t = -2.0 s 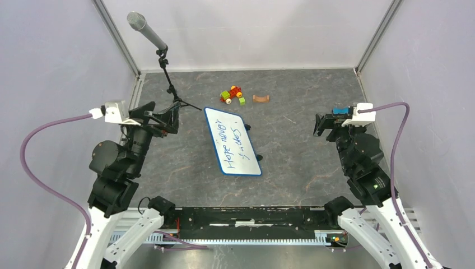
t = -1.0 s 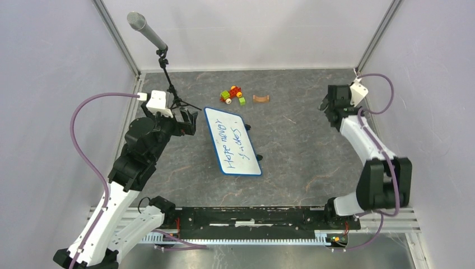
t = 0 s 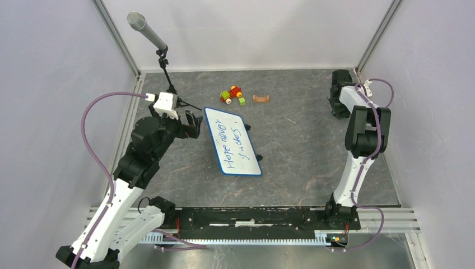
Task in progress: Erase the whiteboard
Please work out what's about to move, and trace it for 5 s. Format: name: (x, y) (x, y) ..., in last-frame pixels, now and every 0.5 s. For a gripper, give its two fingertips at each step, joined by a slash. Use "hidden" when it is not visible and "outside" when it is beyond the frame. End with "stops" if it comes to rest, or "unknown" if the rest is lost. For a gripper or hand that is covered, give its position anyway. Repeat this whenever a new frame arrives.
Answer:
blue whiteboard eraser: hidden hidden (341, 111) (315, 121) (276, 117) (245, 150) (235, 156) (234, 156) (233, 157) (231, 158) (229, 159)
robot's left gripper: (177, 112)/(200, 115) (179, 112)/(202, 115) (181, 113)/(203, 117) (181, 117)/(203, 119) (197, 130)/(214, 128) (205, 141)/(217, 138) (205, 144)/(214, 142) (207, 149)/(216, 147) (212, 150)/(217, 149) stops
robot's right gripper: (337, 105)/(343, 118) (338, 109)/(344, 120) (343, 110)/(347, 115) (332, 115)/(336, 118) (274, 119)/(278, 119) (246, 156)/(248, 152) (236, 161)/(238, 156) (233, 161)/(237, 153) (233, 159)/(236, 153) (232, 159)/(233, 156) (228, 163)/(229, 159)

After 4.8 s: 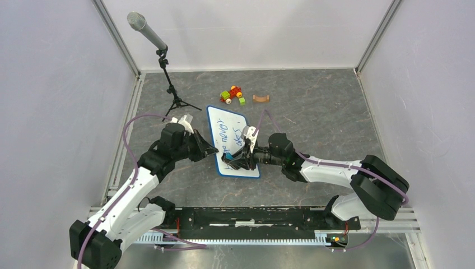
blue whiteboard eraser: (229, 159) (229, 160) (238, 158) (242, 158) (236, 159) (235, 160) (236, 160) (232, 160) (233, 167) (229, 168) (223, 167)
robot's right gripper: (229, 161)/(231, 158) (228, 162)/(230, 159) (241, 158)/(244, 155) (241, 158)/(243, 156) (238, 161)/(240, 158) (224, 163)/(226, 160) (241, 160)/(243, 157) (227, 162)/(229, 159) (234, 170)/(236, 167) (234, 171)/(236, 168) (222, 169)/(224, 166)

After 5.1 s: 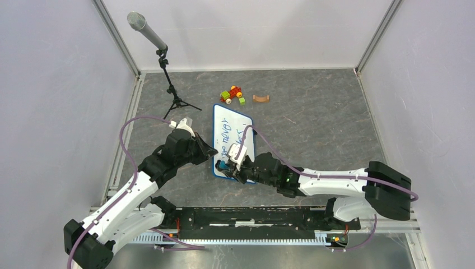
blue whiteboard eraser: (223, 167) (245, 160) (242, 158) (244, 160) (229, 147) (230, 143) (237, 143) (224, 151) (226, 152) (230, 156) (235, 155)
robot's right gripper: (223, 169)/(225, 166) (250, 161)/(252, 158) (241, 159)/(244, 157) (247, 159)/(249, 158) (234, 149)/(237, 148) (237, 146)/(239, 145) (229, 146)/(231, 145) (221, 153)/(223, 151) (227, 152)/(230, 150) (229, 156)/(231, 154) (236, 155)/(238, 153)

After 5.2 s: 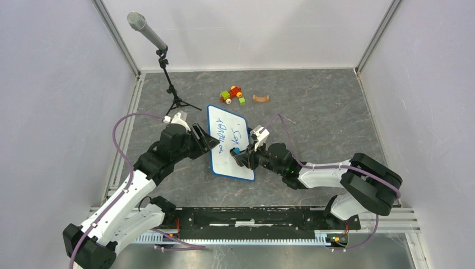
blue whiteboard eraser: (237, 155) (233, 152) (227, 144) (225, 139) (219, 148) (230, 136) (219, 133) (225, 134) (216, 134) (214, 126) (218, 124)
robot's left gripper: (207, 146)/(217, 140) (212, 142)/(213, 141) (210, 142)/(210, 142) stops
robot's right gripper: (236, 155)/(238, 153) (233, 153)/(235, 150) (218, 144)/(220, 142) (225, 140)/(227, 138) (215, 151)/(217, 148) (231, 137)/(233, 135) (217, 134)/(220, 132) (228, 136)/(230, 134) (216, 139)/(219, 137) (214, 125)/(216, 124) (220, 124)/(223, 124)

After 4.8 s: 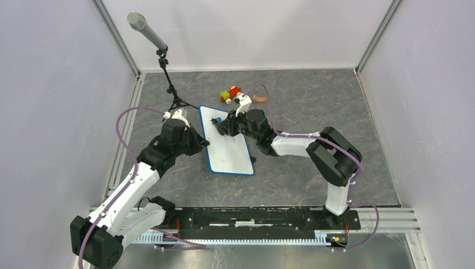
blue whiteboard eraser: (218, 123) (219, 125) (217, 122) (218, 116) (224, 132) (230, 128) (230, 135) (235, 136) (238, 133) (235, 122) (229, 125)
robot's right gripper: (219, 124)/(221, 123) (224, 126)/(226, 125) (211, 124)/(214, 122) (221, 116)/(223, 115) (224, 132)/(227, 131) (231, 128)/(233, 127) (231, 135)/(233, 134) (237, 137)/(240, 136) (228, 130)/(230, 129) (232, 120)/(235, 120) (237, 122)/(239, 122)

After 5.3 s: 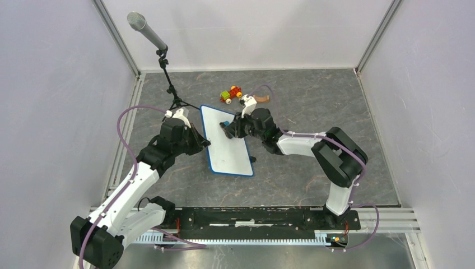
blue whiteboard eraser: (226, 128) (216, 141) (219, 146) (216, 152) (219, 159) (230, 163) (263, 149) hidden hidden hidden hidden
robot's left gripper: (209, 143)/(210, 143) (209, 144)/(209, 144) (209, 144)/(209, 144) (209, 144)/(209, 144) (209, 145)/(210, 145) (210, 143)/(210, 143) (210, 143)/(210, 143) (209, 150)/(218, 147) (193, 140)/(208, 138) (176, 137)/(192, 140) (191, 144)/(205, 147)
robot's right gripper: (225, 128)/(228, 127) (217, 143)/(220, 141) (219, 147)/(221, 144) (214, 157)/(216, 154) (217, 167)/(218, 164) (232, 164)/(233, 161) (263, 150)/(266, 149) (289, 147)/(294, 147) (291, 144)/(308, 145) (288, 142)/(310, 139) (274, 157)/(293, 149)

